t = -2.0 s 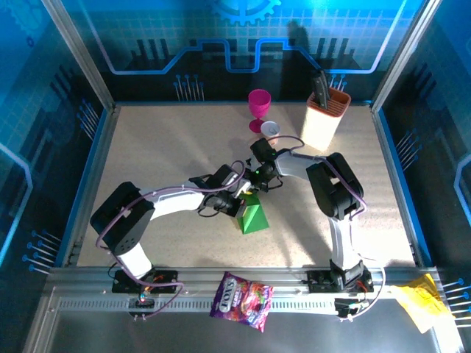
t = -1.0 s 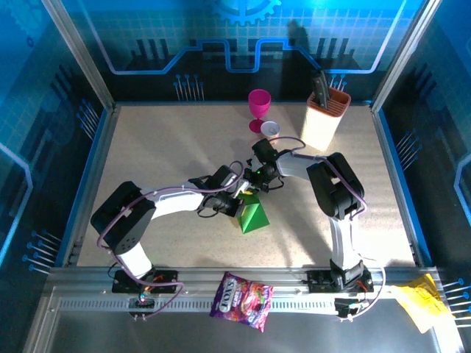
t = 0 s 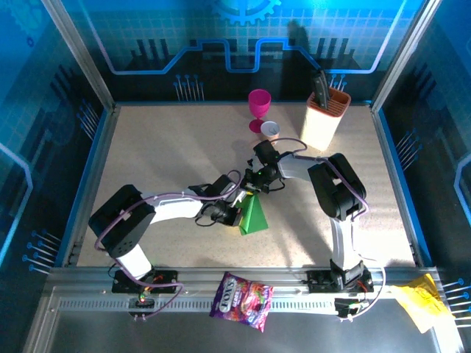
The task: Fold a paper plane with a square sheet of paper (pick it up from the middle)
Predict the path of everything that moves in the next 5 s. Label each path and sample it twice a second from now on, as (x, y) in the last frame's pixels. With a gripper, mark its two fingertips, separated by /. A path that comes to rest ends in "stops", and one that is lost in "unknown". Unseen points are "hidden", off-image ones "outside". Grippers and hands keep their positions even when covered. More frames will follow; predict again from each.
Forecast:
robot's left gripper: (238, 221)/(238, 221) (240, 214)/(240, 214) (240, 214)/(240, 214) (238, 216)/(238, 216) (238, 216)/(238, 216) (238, 215)/(238, 216) (238, 215)/(239, 215) (239, 213)/(239, 214) (242, 209)/(242, 209) stops
robot's right gripper: (242, 194)/(242, 194) (242, 194)/(242, 194) (242, 194)/(242, 194) (242, 194)/(242, 194) (242, 194)/(242, 194) (242, 194)/(242, 194) (242, 194)/(242, 194) (242, 185)/(246, 188) (251, 186)/(251, 186) stops

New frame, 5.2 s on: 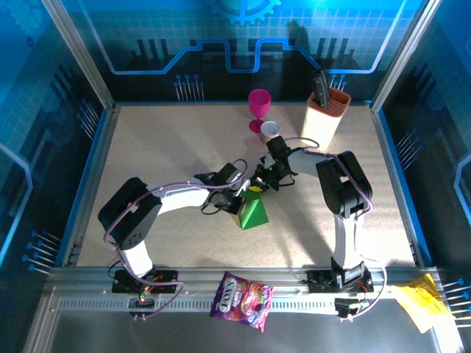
robot's right gripper: (251, 190)/(251, 190) (251, 189)/(251, 189) (254, 180)/(254, 181) (250, 207)/(250, 207) (250, 210)/(250, 210) (250, 206)/(250, 206) (254, 207)/(254, 207) (256, 201)/(256, 201) (256, 203)/(256, 203) (251, 213)/(251, 213) (248, 219)/(248, 219)

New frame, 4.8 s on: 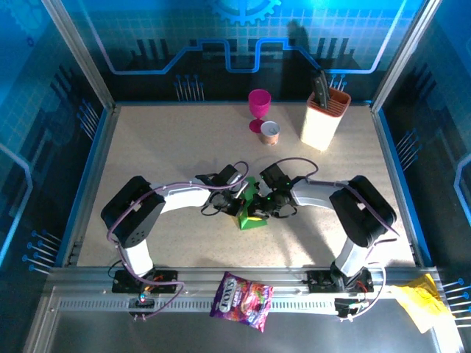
robot's left gripper: (239, 211)/(239, 211) (238, 210)/(239, 210) (231, 203)/(242, 207) (240, 207)/(241, 207) (238, 208)/(239, 208) (238, 207)/(238, 207) (238, 207)/(238, 207) (239, 204)/(240, 204) (248, 218)/(249, 218) (248, 218)/(248, 218) (245, 219)/(245, 219)
robot's right gripper: (249, 217)/(249, 217) (248, 219)/(248, 219) (247, 218)/(247, 218) (247, 218)/(247, 218) (247, 218)/(247, 218) (243, 203)/(243, 203) (247, 207)/(247, 207) stops

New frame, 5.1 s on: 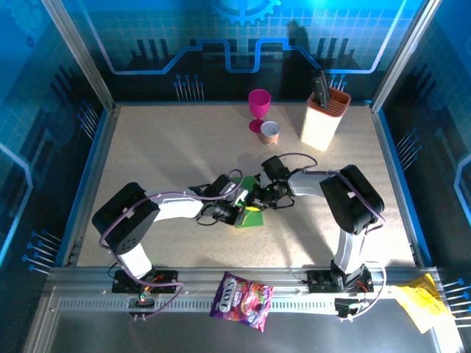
robot's left gripper: (242, 221)/(242, 221) (236, 222)/(236, 222) (228, 225)/(229, 225) (243, 224)/(243, 224) (236, 226)/(237, 226) (242, 216)/(242, 216) (251, 216)/(252, 215) (244, 217)/(244, 216) (237, 221)/(238, 221) (229, 222)/(230, 222) (245, 216)/(245, 216)

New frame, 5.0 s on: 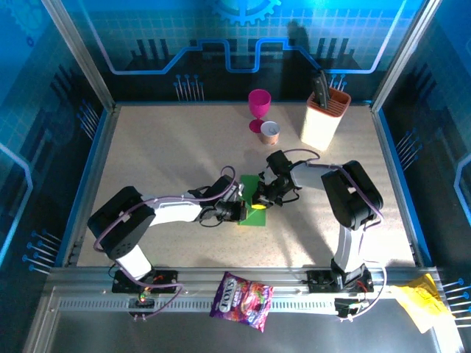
robot's left gripper: (245, 216)/(245, 216) (244, 220)/(244, 220) (244, 220)/(244, 220) (244, 218)/(244, 218) (244, 218)/(245, 218) (241, 216)/(241, 216) (247, 191)/(247, 191) (245, 199)/(245, 199) stops
robot's right gripper: (253, 207)/(253, 207) (254, 199)/(254, 199) (253, 209)/(253, 209) (254, 207)/(254, 207) (263, 200)/(263, 200) (263, 200)/(264, 200) (261, 198)/(261, 198) (260, 198)/(260, 198) (262, 197)/(268, 199) (260, 212)/(267, 214) (256, 210)/(264, 212)

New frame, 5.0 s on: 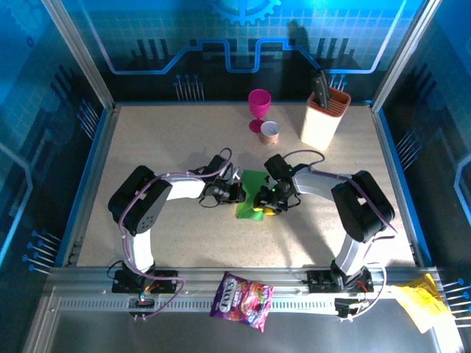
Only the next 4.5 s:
green folded paper: (252, 196) (250, 195) (251, 196) (263, 186) (290, 186) (271, 198) (270, 198) (267, 198) (249, 201) (240, 203)
robot's left gripper: (244, 201)/(245, 201) (244, 201)/(244, 201) (243, 202)/(244, 202) (234, 189)/(235, 189) (223, 176)/(225, 175) (214, 174)/(216, 173) (215, 171)/(221, 167) (224, 181)/(236, 175) (221, 188)/(239, 177) (217, 199)/(236, 186)
robot's right gripper: (256, 210)/(264, 213) (247, 200)/(257, 203) (252, 200)/(259, 203) (262, 196)/(262, 196) (300, 181)/(300, 181) (257, 204)/(268, 199) (272, 201)/(279, 203) (275, 202)/(278, 203) (251, 204)/(253, 205) (250, 203)/(252, 203)

